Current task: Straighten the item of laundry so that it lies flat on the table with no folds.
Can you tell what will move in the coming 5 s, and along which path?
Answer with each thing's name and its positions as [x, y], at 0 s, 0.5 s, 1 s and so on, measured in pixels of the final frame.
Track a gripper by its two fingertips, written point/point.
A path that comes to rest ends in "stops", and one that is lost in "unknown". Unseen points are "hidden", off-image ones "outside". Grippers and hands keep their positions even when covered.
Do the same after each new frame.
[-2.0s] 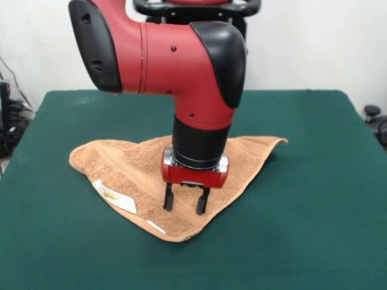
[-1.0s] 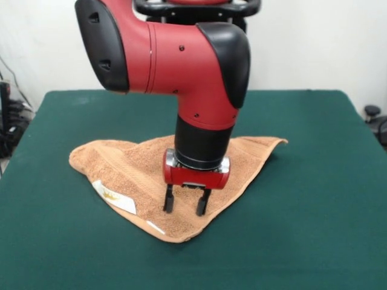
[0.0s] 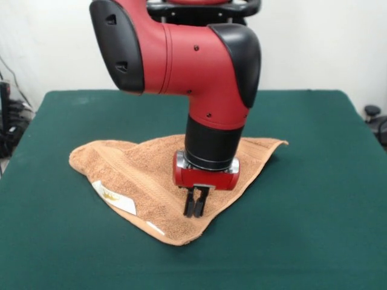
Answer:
orange towel: [175, 182] [175, 182] [174, 182] [174, 182] [174, 182] [174, 183] [174, 184] [175, 186] [175, 187] [175, 195] [176, 203]
gripper: [196, 216]/[196, 216] [196, 216]/[187, 215] [182, 216]/[158, 213] [178, 223]/[153, 219] [183, 229]/[158, 225] [186, 235]/[161, 231] [185, 236]/[161, 232] [177, 238]/[177, 238] [177, 238]/[177, 238] [178, 256]/[178, 256] [193, 268]/[193, 268]

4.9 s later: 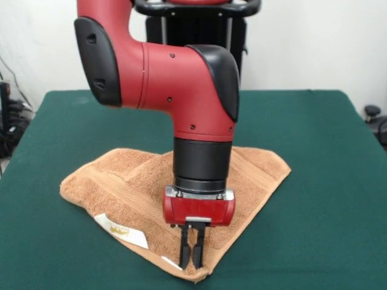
orange towel: [175, 202] [177, 205] [182, 216] [193, 229] [210, 237] [237, 237] [251, 236] [254, 232] [259, 230] [269, 230] [270, 230]
gripper: [192, 267]/[192, 267] [197, 269]/[197, 269] [214, 282]/[214, 282] outside outside outside outside [365, 285]/[365, 285] [370, 279]/[370, 279] outside outside

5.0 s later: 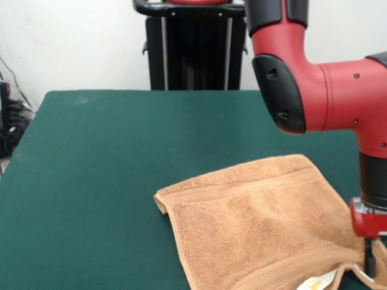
gripper: outside outside/[382, 281] outside/[368, 252] outside/[366, 226] [362, 217]/[328, 213] [317, 207]/[288, 204] [272, 196]/[247, 193] [248, 195]/[224, 191] [219, 196]/[197, 192] [214, 202]/[192, 198] [213, 201]/[193, 196]

